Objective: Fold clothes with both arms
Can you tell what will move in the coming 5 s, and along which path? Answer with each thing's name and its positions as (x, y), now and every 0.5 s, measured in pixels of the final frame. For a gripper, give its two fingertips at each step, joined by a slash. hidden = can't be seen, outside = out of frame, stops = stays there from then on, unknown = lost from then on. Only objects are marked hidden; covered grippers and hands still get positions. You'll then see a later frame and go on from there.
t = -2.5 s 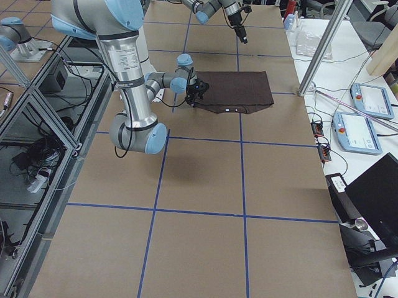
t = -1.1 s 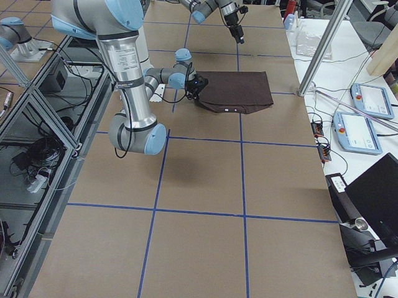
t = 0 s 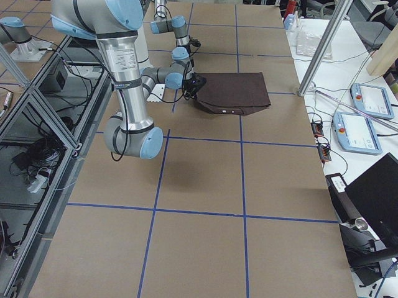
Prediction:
dark brown T-shirt: (231, 92) (231, 93) (231, 93) (231, 93) (230, 93) (229, 93) (221, 93) (212, 93) (217, 96) (220, 96) (222, 96)
robot's left gripper: (187, 72)/(191, 74) (187, 73)/(190, 75) (188, 73)/(191, 75) (189, 73)/(192, 75) (190, 74)/(191, 75) (190, 72)/(190, 72) (187, 63)/(187, 63) (187, 53)/(187, 53) (203, 54)/(203, 54) (218, 57)/(218, 57) (244, 64)/(246, 65)
robot's right gripper: (195, 99)/(195, 99) (195, 99)/(195, 99) (195, 100)/(195, 100) (195, 99)/(195, 100) (195, 99)/(195, 100) (195, 98)/(195, 99) (182, 91)/(181, 92) (182, 84)/(182, 84) (198, 83)/(198, 84) (214, 86)/(213, 87) (244, 97)/(240, 101)

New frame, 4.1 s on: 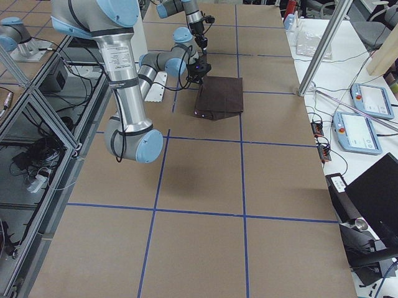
robot's left gripper: (206, 55)/(206, 55) (223, 59)/(224, 59) (248, 62)/(250, 64) (246, 54)/(250, 57) (219, 72)/(219, 75) (214, 80)/(214, 80) (231, 85)/(231, 85) (260, 78)/(260, 78) (254, 67)/(254, 67) (247, 49)/(247, 49) (243, 38)/(243, 38)
robot's right gripper: (201, 84)/(201, 84) (218, 88)/(218, 88) (252, 98)/(247, 104) (264, 95)/(255, 107) (258, 97)/(254, 103) (255, 99)/(255, 99) (253, 101)/(253, 101) (253, 102)/(253, 102) (248, 96)/(248, 96) (231, 89)/(231, 89) (225, 91)/(225, 91)

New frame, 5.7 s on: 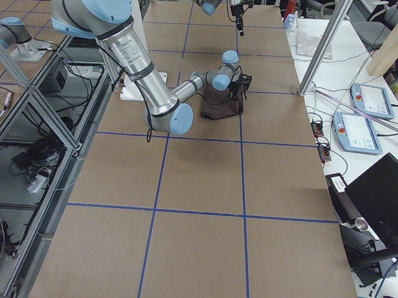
robot's left gripper: (242, 36)/(242, 36) (241, 35)/(241, 35) (242, 29)/(242, 29) (245, 5)/(245, 5) outside outside outside stops
robot's right gripper: (241, 105)/(241, 105) (259, 117)/(259, 117) (270, 127)/(270, 127) (274, 157)/(274, 163) (254, 180)/(255, 200) (246, 186)/(248, 208) (243, 188)/(245, 210) (243, 186)/(245, 207) (242, 184)/(244, 205) (241, 184)/(244, 205) (242, 176)/(245, 196)

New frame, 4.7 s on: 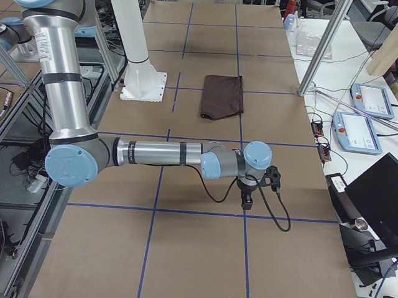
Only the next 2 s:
robot's right gripper: (242, 183)/(244, 204) (242, 173)/(244, 192) (235, 174)/(237, 194) (234, 171)/(236, 191) (234, 170)/(236, 190)

